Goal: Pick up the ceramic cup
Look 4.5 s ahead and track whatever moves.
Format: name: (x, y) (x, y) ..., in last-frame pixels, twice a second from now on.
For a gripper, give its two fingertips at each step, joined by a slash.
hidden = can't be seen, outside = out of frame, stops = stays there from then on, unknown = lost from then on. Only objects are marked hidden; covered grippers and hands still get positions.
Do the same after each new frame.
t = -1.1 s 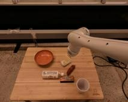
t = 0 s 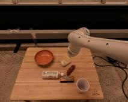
robot's right gripper: (65, 64)/(74, 54) (65, 64)/(74, 54) (65, 64)/(74, 54) (65, 64)/(74, 54) (68, 67)/(78, 57) (76, 74)/(87, 65) (78, 80)/(89, 72) (81, 84)/(92, 77) (81, 86)/(93, 80) (84, 86)/(90, 84)

